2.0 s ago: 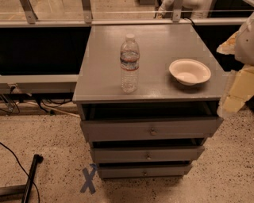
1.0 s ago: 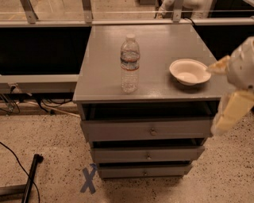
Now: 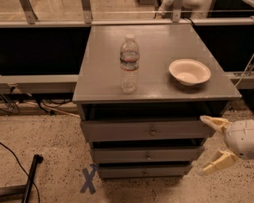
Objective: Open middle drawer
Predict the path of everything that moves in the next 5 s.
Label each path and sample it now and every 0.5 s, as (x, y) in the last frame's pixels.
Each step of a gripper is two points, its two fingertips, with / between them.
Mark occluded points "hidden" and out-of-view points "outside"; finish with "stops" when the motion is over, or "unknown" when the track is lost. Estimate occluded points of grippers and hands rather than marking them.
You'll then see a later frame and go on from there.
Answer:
gripper: (200, 118)/(199, 173) (199, 122)/(195, 177) (197, 127)/(190, 181) (197, 129)/(194, 184) (193, 130)/(197, 185) (190, 132)/(205, 186) (187, 135)/(212, 187) (186, 139)/(206, 189) (186, 148)/(198, 198) (178, 147)/(189, 193) (171, 146)/(181, 188)

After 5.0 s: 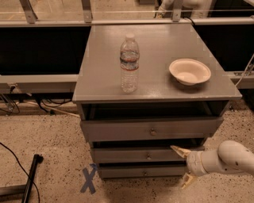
grey wooden drawer: (148, 151) (148, 151) (148, 151) (148, 151) (148, 151) (148, 153) (148, 158) (149, 161) stops
gripper: (171, 146)/(181, 188) (170, 146)/(178, 185) (172, 144)/(178, 183) (171, 143)/(177, 177) (171, 143)/(175, 172) (170, 148)/(172, 168) (171, 160)/(172, 171) (170, 156)/(174, 176) (170, 152)/(177, 180) (170, 149)/(180, 184) (169, 146)/(183, 188)

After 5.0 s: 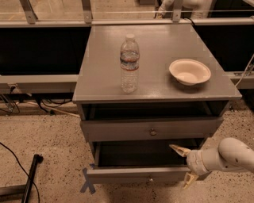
grey wooden drawer: (149, 161) (149, 161) (149, 161) (149, 161) (149, 162) (149, 165) (150, 169) stops
gripper: (169, 146)/(183, 188) (170, 151)/(183, 188) (171, 156)/(182, 187) (172, 160)/(181, 186) (173, 163)/(178, 183) (176, 170)/(179, 181) (180, 179)/(183, 188) (179, 177)/(183, 190) (177, 172)/(187, 195) (176, 155)/(192, 195) (175, 148)/(189, 185)

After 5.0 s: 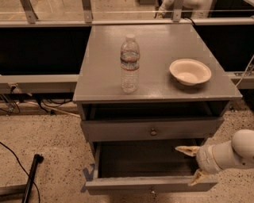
gripper: (175, 148)/(189, 185) (176, 156)/(180, 168) (176, 160)/(176, 164) (174, 162)/(175, 165) (174, 165)/(175, 168) (174, 170)/(176, 173) (176, 175)/(177, 179) (176, 180)/(177, 183) (177, 180)/(178, 184) (183, 174)/(184, 177) (188, 173)/(189, 176)

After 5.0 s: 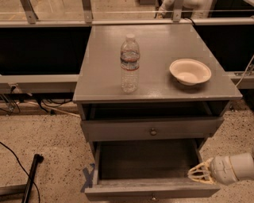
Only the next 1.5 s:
gripper: (188, 173)/(189, 176) (187, 173)/(190, 180) (185, 162)/(197, 193) (184, 152)/(203, 201)

